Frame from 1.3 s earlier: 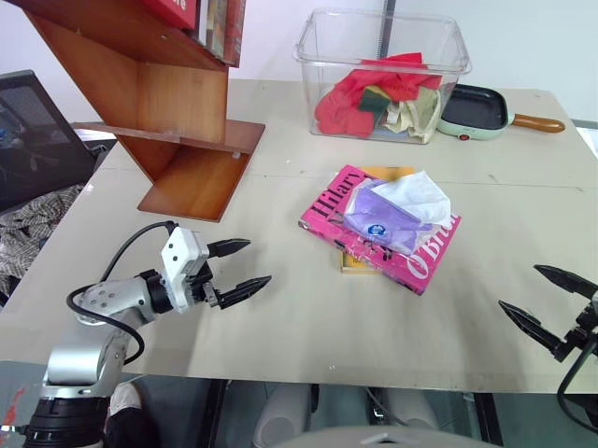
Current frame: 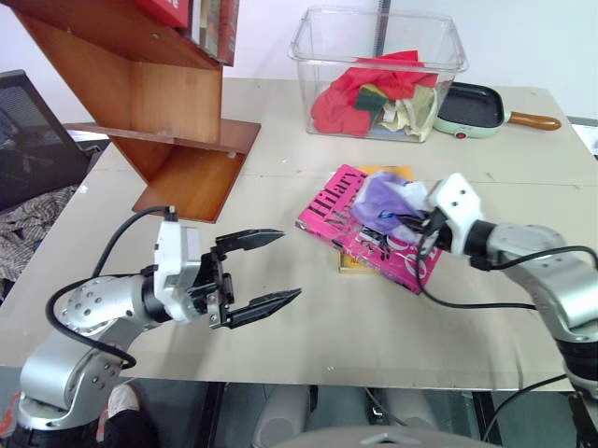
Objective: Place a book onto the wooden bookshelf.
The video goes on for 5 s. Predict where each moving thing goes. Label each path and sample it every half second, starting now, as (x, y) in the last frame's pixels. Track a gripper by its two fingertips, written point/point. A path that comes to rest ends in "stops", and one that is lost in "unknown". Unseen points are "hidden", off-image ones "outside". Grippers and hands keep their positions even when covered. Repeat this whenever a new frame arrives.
purple and white tissue pack: (393, 207) (451, 203) (485, 209) (508, 213) (513, 216) (513, 216) (513, 216) (513, 216) (511, 214) (504, 211) (486, 203)
pink book: (378, 229) (378, 229) (378, 229) (381, 229) (385, 229) (386, 231) (387, 228) (367, 192) (328, 132) (261, 81) (186, 74)
left gripper: (285, 233)/(302, 290) (302, 226)/(312, 269) (312, 225)/(314, 246) (321, 216)/(318, 234) (328, 206)/(325, 239) (334, 207)/(332, 240) (339, 210)/(336, 231) (324, 183)/(322, 191) (298, 124)/(298, 134) (237, 73)/(237, 85) (153, 66)/(153, 81)
right gripper: (399, 209)/(392, 217) (444, 217)/(435, 240) (463, 238)/(449, 281) (475, 255)/(457, 311) (477, 264)/(457, 321) (480, 265)/(458, 322) (483, 264)/(459, 321) (476, 252)/(450, 307) (470, 222)/(443, 274) (461, 189)/(436, 237) (457, 168)/(434, 218)

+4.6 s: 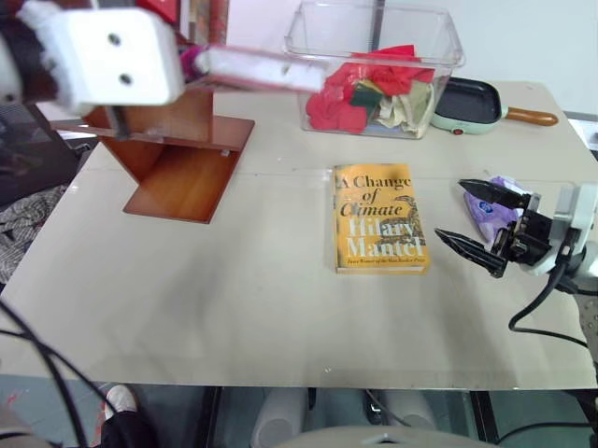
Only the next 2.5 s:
purple and white tissue pack: (502, 210) (482, 202) (489, 205) (492, 206) stops
pink book: (245, 73) (171, 75) (120, 89) (127, 109) (139, 123) (127, 126)
left gripper: (220, 63)/(220, 77) (136, 67)/(136, 82) (92, 78)/(92, 92) (127, 100)/(127, 112) (179, 122)/(184, 145) (210, 140)/(228, 191)
right gripper: (458, 182)/(434, 230) (457, 164)/(435, 215) (456, 162)/(433, 213) (454, 159)/(429, 213) (456, 155)/(429, 210) (462, 152)/(436, 207)

